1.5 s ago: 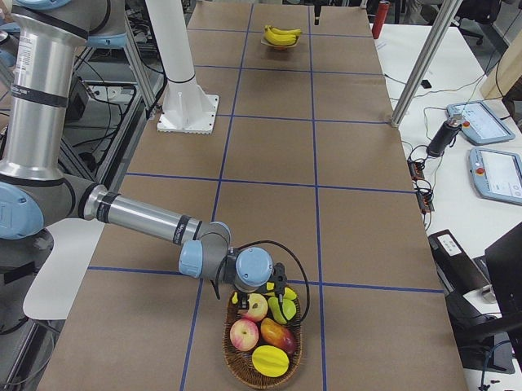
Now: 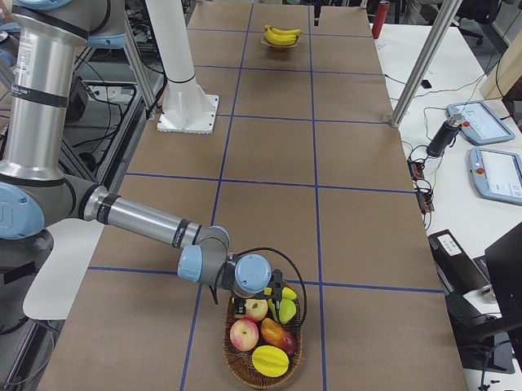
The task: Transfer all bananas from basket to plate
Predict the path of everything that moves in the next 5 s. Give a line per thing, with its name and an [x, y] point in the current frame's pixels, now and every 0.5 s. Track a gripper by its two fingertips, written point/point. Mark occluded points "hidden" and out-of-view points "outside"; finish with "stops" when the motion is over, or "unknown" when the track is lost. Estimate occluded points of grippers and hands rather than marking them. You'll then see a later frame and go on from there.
green pear: [283, 310] [283, 310] [283, 310] [283, 310] [284, 310] [284, 311] [284, 312] [284, 314] [284, 316] [285, 318] [287, 320]
robot's right gripper: [240, 277]/[238, 306] [239, 277]/[237, 306] [239, 277]/[237, 306] [244, 274]/[242, 302] [244, 276]/[242, 299] [244, 276]/[242, 300] [243, 277]/[241, 299] [243, 277]/[241, 299] [245, 276]/[243, 298] [248, 275]/[247, 298] [249, 277]/[248, 299]

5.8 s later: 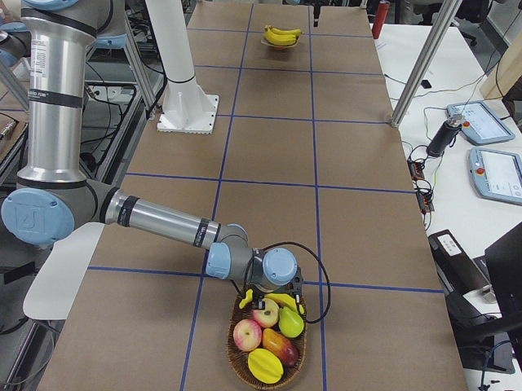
yellow banana: [277, 298] [277, 299] [278, 301] [280, 302] [282, 302] [285, 302] [284, 303] [285, 301] [290, 294] [295, 287] [313, 263]
green pear: [290, 323] [291, 324] [292, 325] [293, 326] [295, 327] [297, 329] stops
robot's right gripper: [255, 278]/[254, 299] [256, 279]/[256, 300] [255, 281]/[254, 302] [256, 282]/[255, 302] [258, 282]/[258, 302] [260, 283]/[259, 302] [259, 284]/[259, 302] [261, 285]/[261, 298] [267, 274]/[268, 286] [272, 266]/[273, 278] [278, 258]/[279, 270]

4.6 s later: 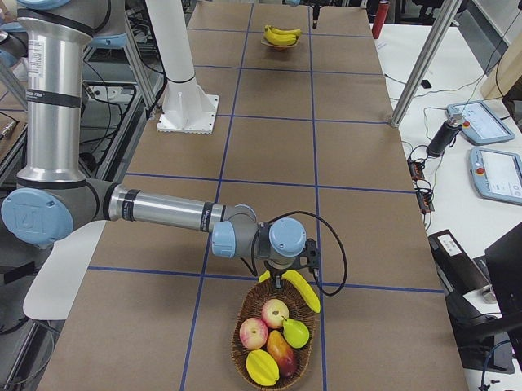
yellow banana: [296, 285] [320, 255] [343, 224] [328, 182] [314, 140] [301, 106] [293, 98] [286, 89] [279, 82] stops
robot's left gripper: [314, 27]/[314, 29] [313, 28]/[313, 30] [314, 33]/[314, 35] [319, 39]/[320, 41] [323, 45]/[324, 46] [322, 53]/[324, 53] [311, 66]/[316, 62] [297, 77]/[303, 70] [292, 82]/[298, 75] [286, 88]/[291, 82] [283, 90]/[288, 84]
robot's right gripper: [273, 264]/[274, 276] [284, 251]/[285, 263] [318, 208]/[320, 219] [315, 161]/[316, 170] [297, 121]/[299, 129] [282, 95]/[283, 102] [274, 82]/[274, 89] [265, 77]/[266, 84] [262, 73]/[262, 80] stops

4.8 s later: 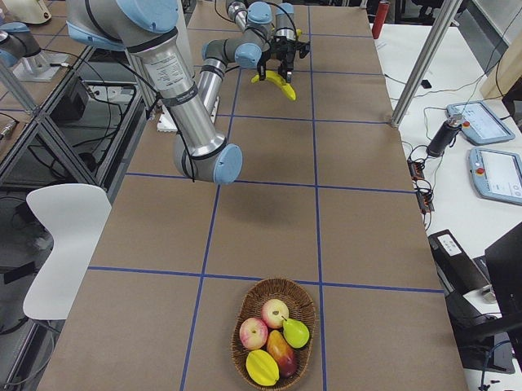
yellow banana: [278, 81] [278, 82] [277, 83] [277, 84] [278, 84] [279, 84] [293, 70] [295, 49] [294, 27] [294, 15] [295, 9]
robot's left gripper: [284, 89]/[289, 83] [283, 90]/[287, 86] [282, 89]/[285, 85] [280, 89]/[282, 86] [280, 89]/[282, 87] [283, 87]/[286, 85] [295, 69]/[297, 67] [297, 44]/[298, 42] [295, 25]/[295, 23] [291, 12]/[289, 9] [294, 7]/[292, 6]
robot's right gripper: [261, 73]/[262, 80] [261, 73]/[261, 80] [260, 73]/[261, 80] [260, 74]/[261, 81] [260, 65]/[262, 83] [264, 64]/[265, 82] [276, 70]/[277, 89] [284, 74]/[284, 93] [286, 76]/[285, 95] stops

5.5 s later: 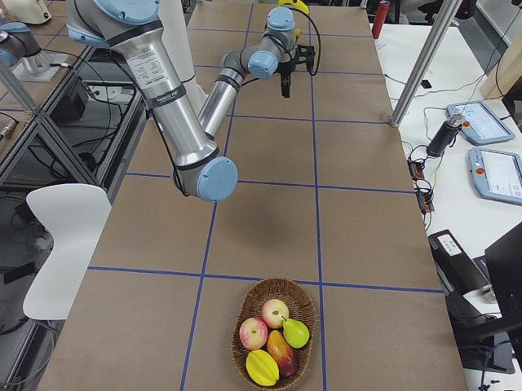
yellow banana: [295, 4] [298, 5] [297, 10] [293, 17] [289, 23] [287, 26] [286, 28] [285, 29] stops
robot's left gripper: [298, 2]/[296, 2] [301, 4]/[299, 5] [301, 7]/[297, 9] [297, 14]/[292, 16] [294, 20]/[288, 22] [295, 23]/[289, 25] [293, 27]/[287, 28] [290, 28]/[284, 29] [287, 27]/[282, 29] stops

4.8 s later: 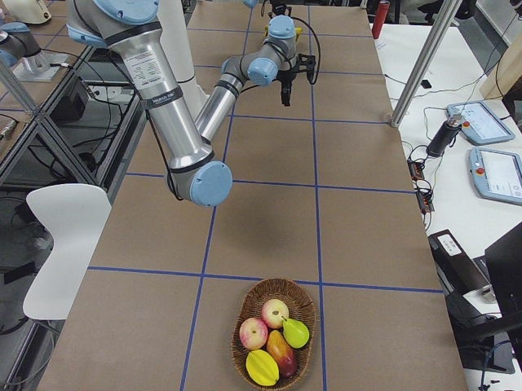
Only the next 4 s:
robot's left gripper: [286, 28]/[280, 29] [285, 30]/[279, 31] [284, 30]/[278, 32] [284, 31]/[277, 32] [286, 30]/[275, 32] [286, 29]/[274, 31] [284, 23]/[270, 25] [284, 18]/[272, 21] [296, 6]/[285, 11]
robot's right gripper: [289, 87]/[287, 105] [289, 88]/[287, 106] [289, 88]/[287, 107] [289, 89]/[287, 107] [289, 89]/[287, 108] [289, 89]/[287, 107] [289, 89]/[287, 108] [294, 97]/[293, 116] [301, 127]/[303, 147]

